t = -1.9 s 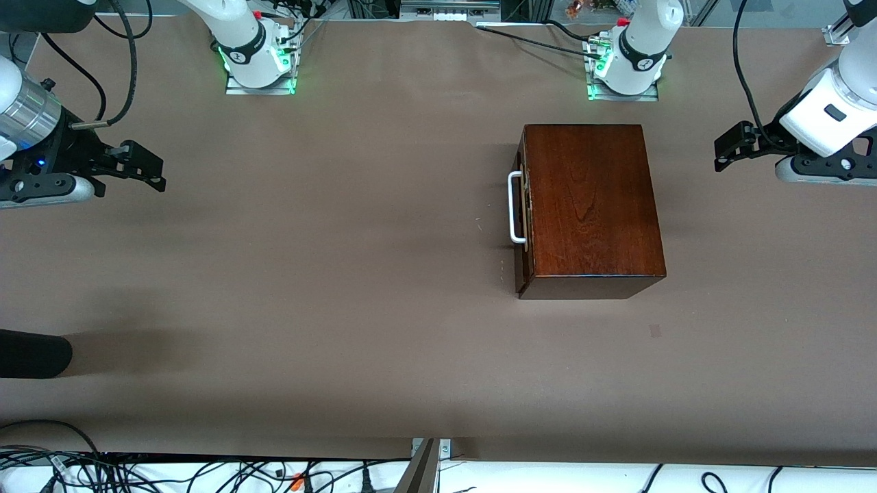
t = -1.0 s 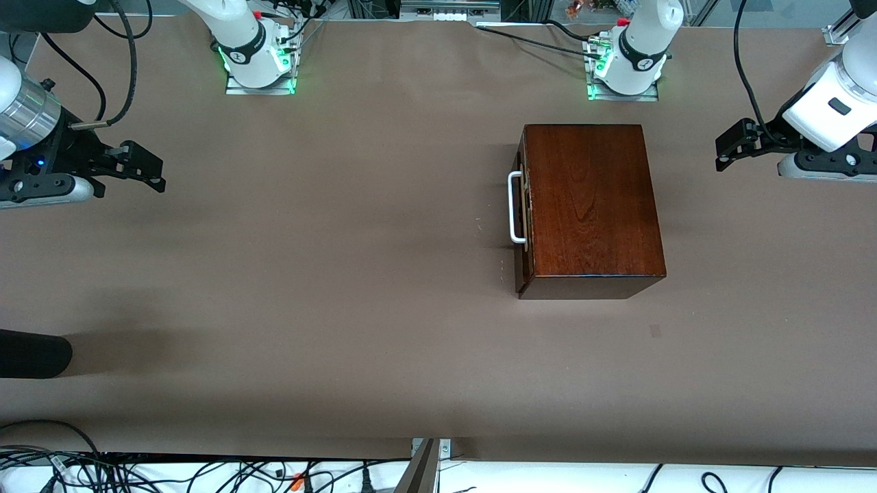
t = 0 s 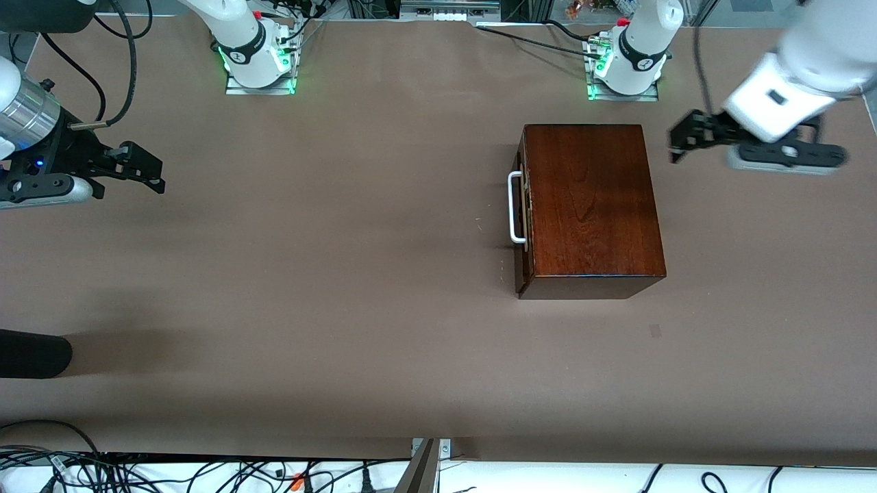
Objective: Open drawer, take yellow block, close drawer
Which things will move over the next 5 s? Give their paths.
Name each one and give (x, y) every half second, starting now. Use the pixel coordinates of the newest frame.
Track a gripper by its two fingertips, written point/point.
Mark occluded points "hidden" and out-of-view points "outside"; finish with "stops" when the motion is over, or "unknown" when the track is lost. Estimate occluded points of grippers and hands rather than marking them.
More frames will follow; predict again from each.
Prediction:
wooden drawer with white handle: (578, 210) (578, 210) (578, 210) (578, 210) (578, 210) (578, 210) (578, 210) (578, 210) (577, 210) (572, 210) (555, 210)
robot's left gripper: (674, 158)/(730, 162) (550, 132)/(604, 133) (478, 129)/(527, 127) (461, 150)/(505, 147) (470, 181)/(510, 178) (477, 197)/(515, 194) (478, 206)/(515, 204) (478, 209)/(515, 207) (476, 211)/(513, 208) (469, 208)/(506, 204) (453, 206)/(489, 200)

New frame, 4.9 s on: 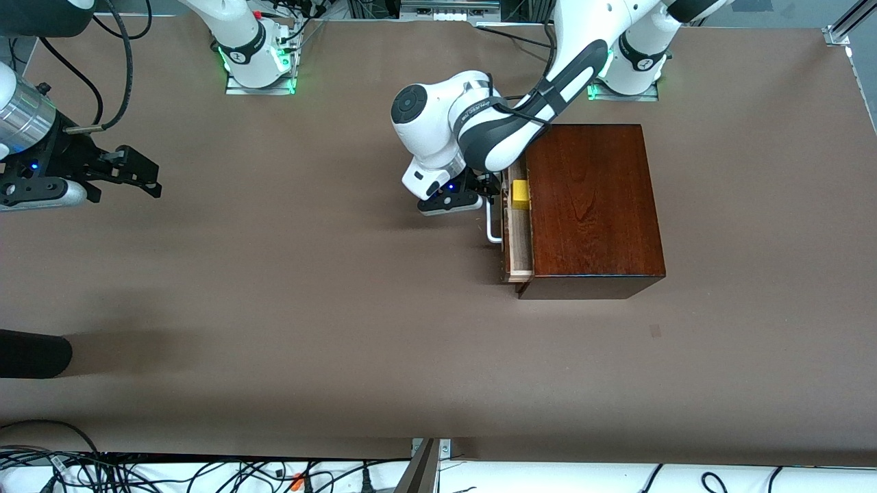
wooden drawer with white handle: (556, 210) (547, 210) (534, 210) (521, 210) (511, 210) stops
yellow block: (523, 193) (514, 193) (501, 193) (488, 193) (478, 194) stops
robot's left gripper: (454, 205)/(490, 200) (445, 206)/(481, 200) (427, 205)/(464, 200) (420, 205)/(456, 200) (408, 204)/(445, 201) (410, 196)/(452, 192) (511, 183)/(563, 180) (586, 204)/(637, 200) (669, 215)/(720, 214) (729, 190)/(782, 191) (714, 173)/(768, 176)
robot's right gripper: (101, 197)/(157, 193) (105, 200)/(160, 196) (103, 201)/(158, 197) (92, 197)/(146, 195) (98, 198)/(152, 196) (107, 204)/(159, 202) (142, 211)/(193, 203) (262, 175)/(305, 147) (392, 176)/(420, 140) (452, 194)/(467, 160) (463, 199)/(468, 165)

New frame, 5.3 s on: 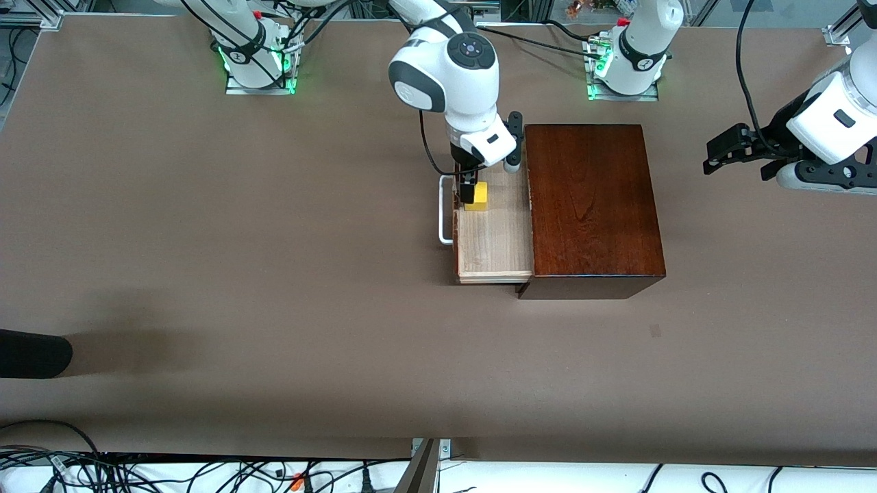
yellow block: (476, 194) (476, 194) (476, 195) (475, 199) (441, 199) (363, 214) (292, 231) (246, 235) (227, 224) (216, 232) (228, 240)
robot's left gripper: (707, 168)/(761, 173) (718, 168)/(775, 173) (719, 167)/(777, 173) (720, 167)/(778, 172) (720, 167)/(778, 172) (698, 163)/(755, 172) (626, 152)/(680, 170) (552, 132)/(598, 159) (468, 121)/(499, 157) (439, 150)/(449, 189) (431, 166)/(428, 202)
robot's right gripper: (468, 202)/(472, 168) (475, 210)/(477, 177) (473, 211)/(474, 188) (474, 210)/(476, 190) (439, 204)/(448, 182) (348, 221)/(368, 203) (260, 243)/(284, 227) (234, 239)/(258, 227) (206, 225)/(232, 214) (198, 232)/(222, 223) (214, 240)/(236, 235)

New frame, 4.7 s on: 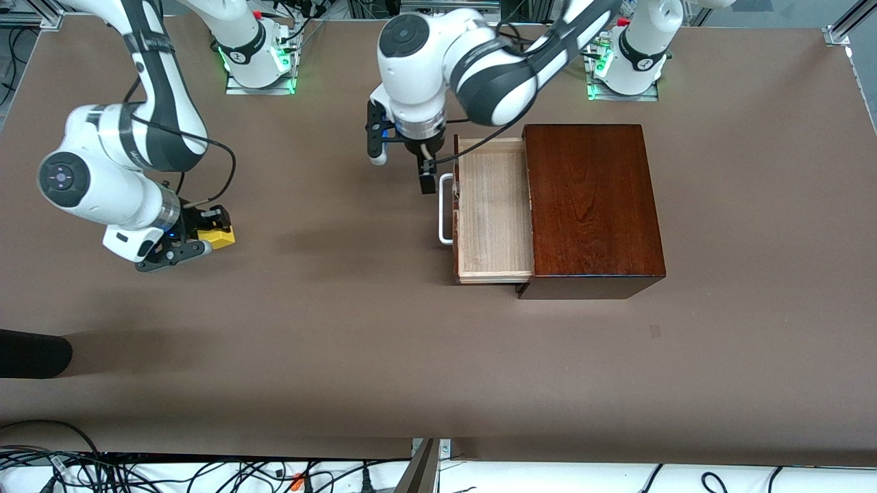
wooden drawer with white handle: (508, 210) (508, 210) (508, 210) (508, 210) (518, 210) (539, 210) (565, 210) (570, 210) (576, 210) stops
yellow block: (218, 237) (234, 242) (241, 251) stops
robot's left gripper: (430, 154)/(432, 191) (435, 173)/(431, 208) (445, 186)/(442, 221) (450, 190)/(449, 225) (459, 190)/(460, 226) (479, 191)/(481, 227) (503, 191)/(508, 228) (519, 195)/(527, 232) (505, 194)/(518, 230) (465, 171)/(499, 195) (526, 155)/(581, 163)
robot's right gripper: (202, 236)/(225, 229) (222, 240)/(243, 235) (229, 250)/(249, 247) (213, 253)/(245, 247) (185, 242)/(225, 233) (131, 185)/(179, 176) (94, 186)/(149, 178) (70, 183)/(126, 178) (65, 182)/(121, 177) (76, 183)/(132, 176) (80, 183)/(136, 176)

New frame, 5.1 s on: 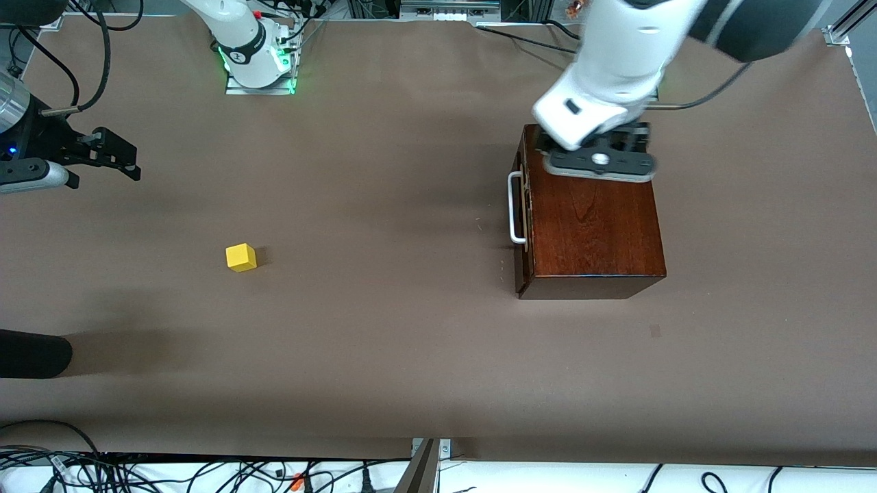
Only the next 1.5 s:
robot's left gripper: (546, 158)/(602, 164) (631, 157)/(691, 160) (708, 159)/(768, 166) (719, 166)/(778, 171)

